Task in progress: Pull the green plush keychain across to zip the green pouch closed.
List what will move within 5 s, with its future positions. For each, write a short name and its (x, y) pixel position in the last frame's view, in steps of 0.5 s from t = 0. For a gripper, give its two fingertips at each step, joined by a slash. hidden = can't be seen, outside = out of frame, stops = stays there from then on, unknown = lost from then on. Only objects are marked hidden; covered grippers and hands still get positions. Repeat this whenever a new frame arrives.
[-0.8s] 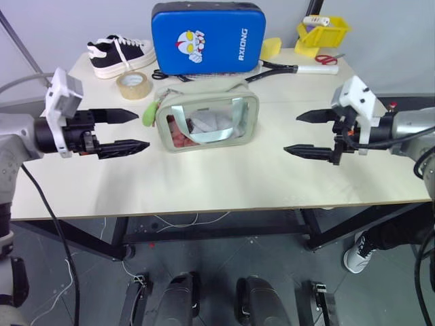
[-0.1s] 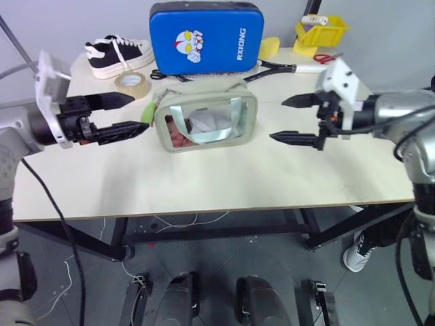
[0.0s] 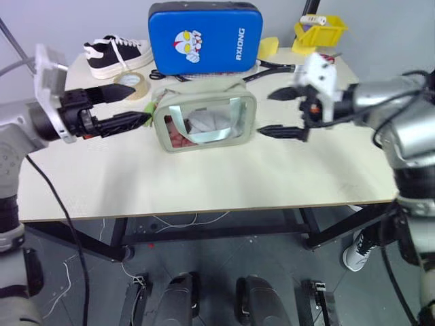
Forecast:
green pouch with clear window: (206, 115) (206, 115) (205, 113) (213, 125) (217, 138) (213, 146) stops
green plush keychain: (150, 114) (150, 114) (147, 105) (151, 115) (152, 133) (146, 151) (141, 147) (138, 142) (161, 104) (189, 117) (191, 117)
left gripper: (136, 90)/(152, 115) (135, 93)/(150, 120) (134, 95)/(150, 121) (141, 99)/(156, 126) (147, 103)/(160, 129) (148, 105)/(162, 131) (141, 122)/(154, 148) (137, 139)/(143, 152) (158, 104)/(162, 108) (162, 103)/(177, 127) (163, 119)/(172, 134)
right gripper: (267, 97)/(256, 130) (203, 90)/(197, 116) (208, 97)/(206, 102) (218, 110)/(215, 114) (226, 113)/(222, 128) (245, 116)/(241, 138) (257, 129)/(254, 140) (257, 130)/(252, 138) (258, 129)/(253, 137) (256, 130)/(251, 138) (229, 118)/(223, 137)

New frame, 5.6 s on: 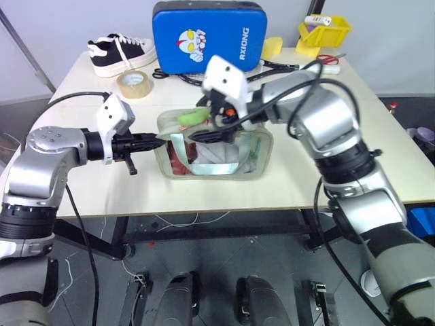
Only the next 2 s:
green pouch with clear window: (213, 144) (223, 145) (226, 152) (222, 157) (221, 152)
green plush keychain: (193, 118) (260, 114) (303, 133) hidden (288, 177)
left gripper: (164, 139)/(167, 142) (171, 141)/(175, 144) (173, 144)/(176, 147) (170, 143)/(173, 147) (158, 133)/(170, 150)
right gripper: (196, 105)/(188, 137) (261, 113)/(258, 126) (306, 135)/(304, 141) (285, 165)/(282, 171) (312, 103)/(290, 124)

